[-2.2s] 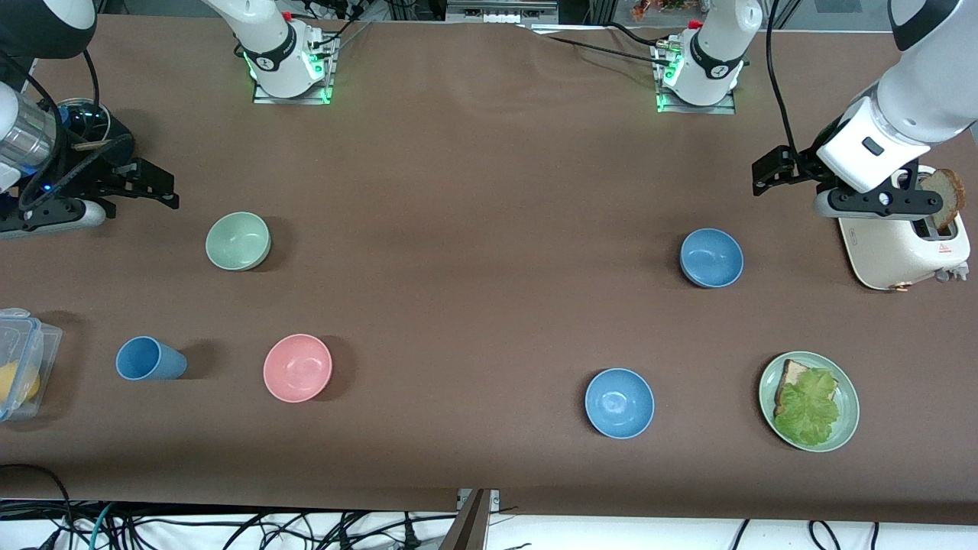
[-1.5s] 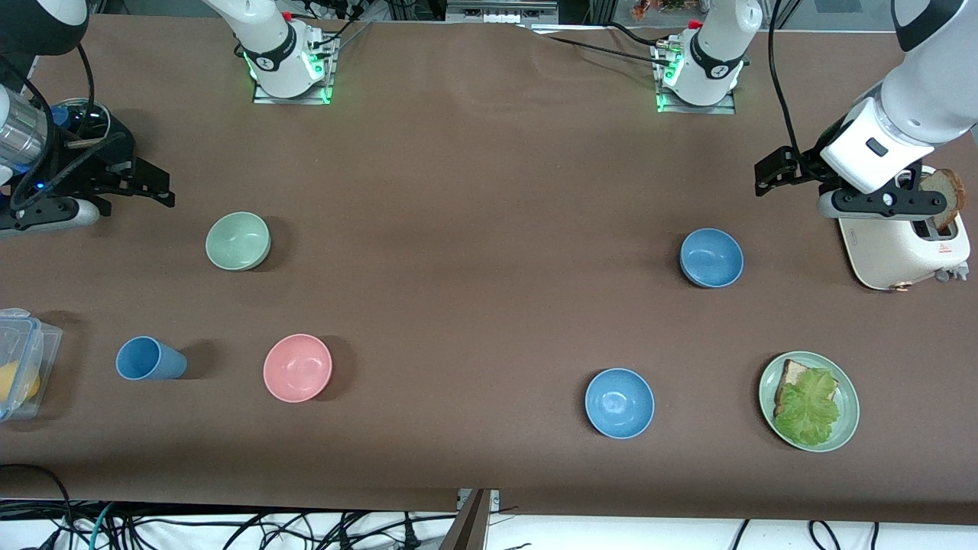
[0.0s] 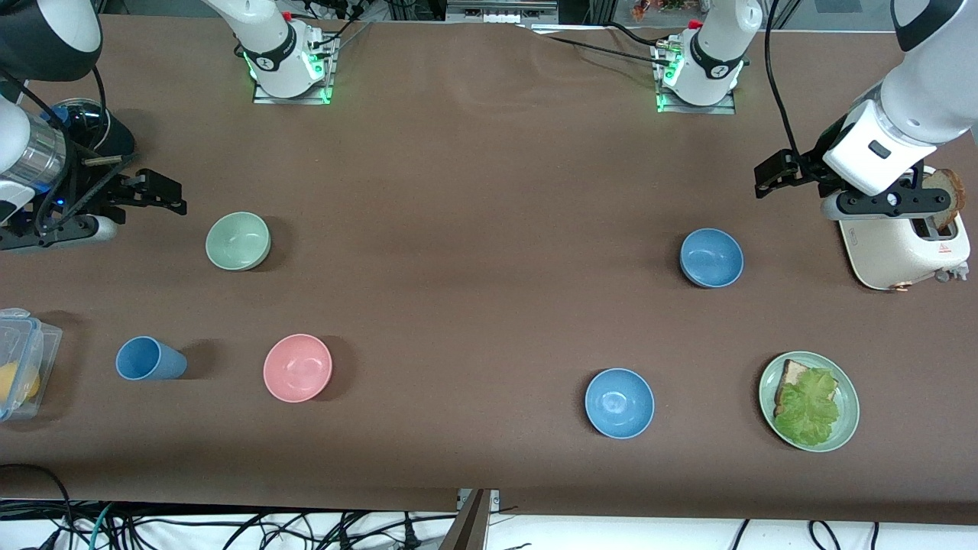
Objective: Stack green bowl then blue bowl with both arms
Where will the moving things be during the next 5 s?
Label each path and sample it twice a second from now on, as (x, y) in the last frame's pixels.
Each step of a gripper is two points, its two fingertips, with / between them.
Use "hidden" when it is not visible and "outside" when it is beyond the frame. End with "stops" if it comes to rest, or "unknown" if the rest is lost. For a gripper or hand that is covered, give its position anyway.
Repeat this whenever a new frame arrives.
robot's right gripper: (126, 217)/(182, 209) (126, 218)/(182, 210) (127, 225)/(182, 218) (127, 231)/(181, 225) (129, 238)/(184, 231) (127, 238)/(182, 231) (125, 237)/(181, 230) (103, 223)/(161, 216) (89, 215)/(148, 209) (116, 231)/(168, 227) (160, 242)/(202, 241)

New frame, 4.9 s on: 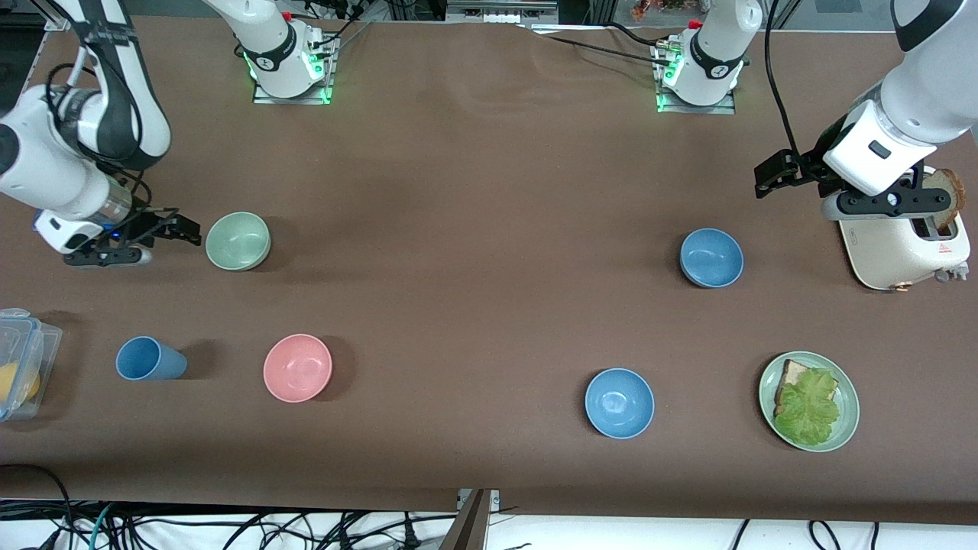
green bowl: (238, 241) (238, 241) (240, 246) (249, 258) (297, 264) (447, 249) (522, 256) (533, 255) stops
robot's left gripper: (760, 192)/(817, 190) (760, 191)/(817, 190) (760, 191)/(818, 190) (760, 191)/(818, 190) (760, 192)/(818, 190) (760, 192)/(818, 190) (760, 192)/(818, 190) (760, 192)/(818, 190) (760, 192)/(818, 190) (768, 190)/(825, 187) (779, 204)/(833, 198)
robot's right gripper: (154, 243)/(197, 241) (179, 251)/(219, 250) (201, 254)/(220, 254) (215, 261)/(217, 261) (254, 273)/(257, 272) (425, 252)/(428, 252) (491, 258)/(493, 258) (503, 254)/(505, 254) (476, 263)/(505, 265) (335, 275)/(380, 286) (208, 245)/(257, 250)

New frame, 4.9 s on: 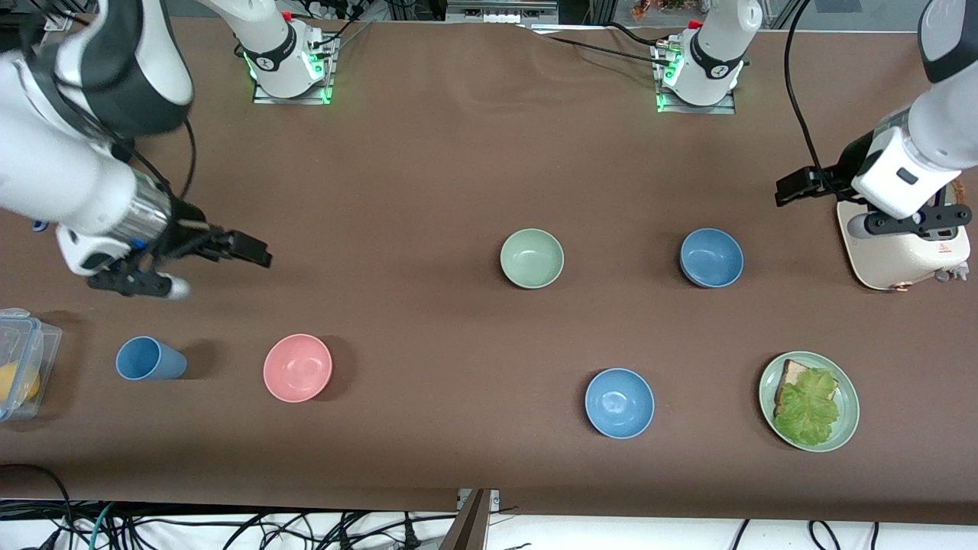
blue bowl: (711, 258) (711, 258) (711, 258) (711, 258) (712, 257) (715, 255) (691, 256) (582, 248) (541, 249) (532, 252) (532, 255)
robot's left gripper: (779, 199)/(834, 194) (764, 237)/(812, 238) (725, 246)/(766, 252) (722, 246)/(758, 252) (727, 252)/(740, 254) (742, 260)/(744, 260) (728, 258)/(730, 258) (605, 241)/(607, 240) (564, 243)/(567, 242) (560, 246)/(562, 246) (551, 247)/(564, 244)
robot's right gripper: (221, 256)/(268, 262) (142, 193)/(196, 195) (128, 196)/(186, 195) (118, 181)/(178, 180) (107, 180)/(166, 181) stops

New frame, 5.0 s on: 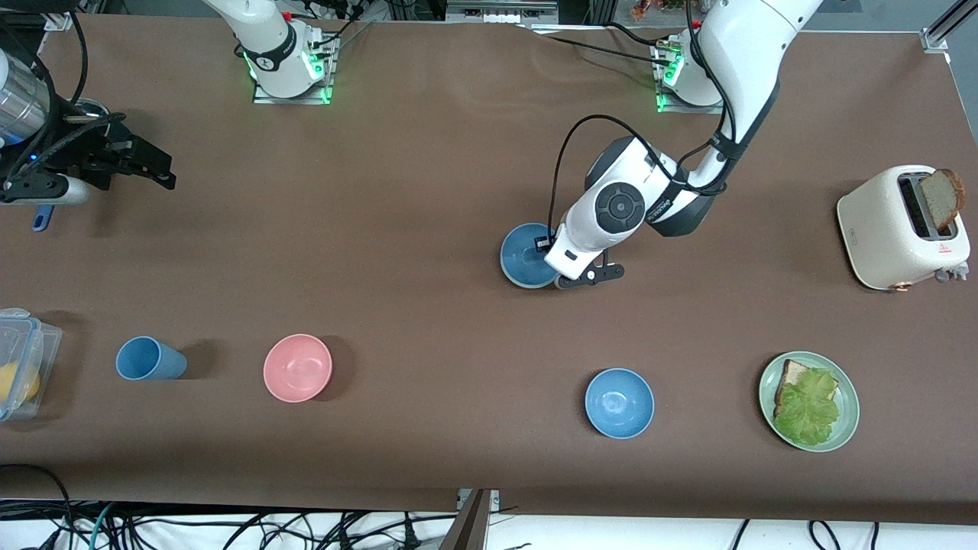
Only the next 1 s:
robot's left gripper: (551, 247)/(564, 244) (561, 243)/(603, 234) (649, 206)/(703, 195)

